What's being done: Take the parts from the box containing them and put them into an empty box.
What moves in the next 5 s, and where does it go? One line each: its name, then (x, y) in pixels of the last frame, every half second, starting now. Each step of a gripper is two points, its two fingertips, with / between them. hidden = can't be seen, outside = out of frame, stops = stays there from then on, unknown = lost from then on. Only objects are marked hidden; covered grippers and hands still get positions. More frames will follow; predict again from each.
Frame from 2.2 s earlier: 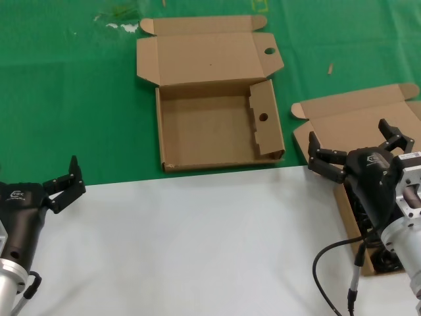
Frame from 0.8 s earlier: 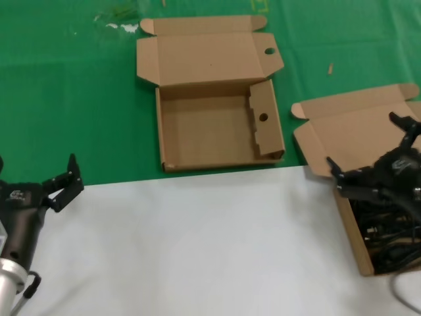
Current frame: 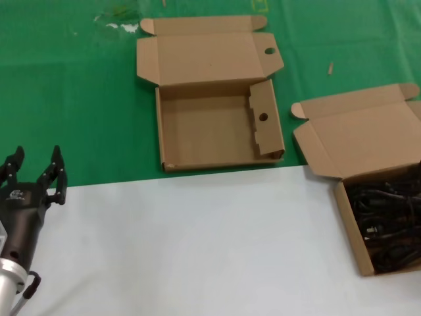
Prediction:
bundled black power cord: (391, 200) (391, 200) (391, 200) (389, 197) (372, 168) (313, 122) (223, 104) (210, 114) stops
robot's left gripper: (19, 149)/(54, 149) (29, 147)/(45, 147) (35, 147)/(40, 147) stops
robot's right gripper: (417, 249)/(412, 175) (410, 247)/(403, 184) (395, 230)/(392, 188) (386, 207)/(384, 191) (384, 186)/(383, 175) (290, 108)/(290, 95) (217, 110)/(216, 98) (200, 122)/(199, 110) (198, 114)/(198, 88) (209, 109)/(229, 59) (214, 116)/(247, 55)

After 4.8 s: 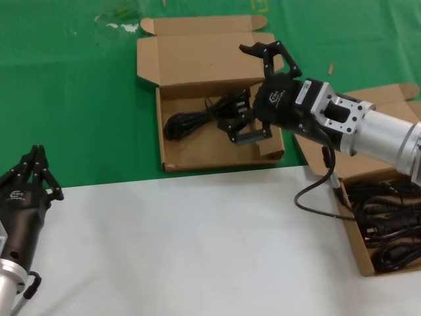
robot's left gripper: (35, 147)/(40, 147) (28, 148)/(47, 147) (16, 150)/(57, 150) (2, 155)/(67, 154) outside/(71, 156) stops
robot's right gripper: (212, 114)/(239, 55) (220, 116)/(262, 57) (236, 117)/(288, 68) (259, 120)/(318, 84) (288, 128)/(352, 106) (313, 138)/(380, 126) stops

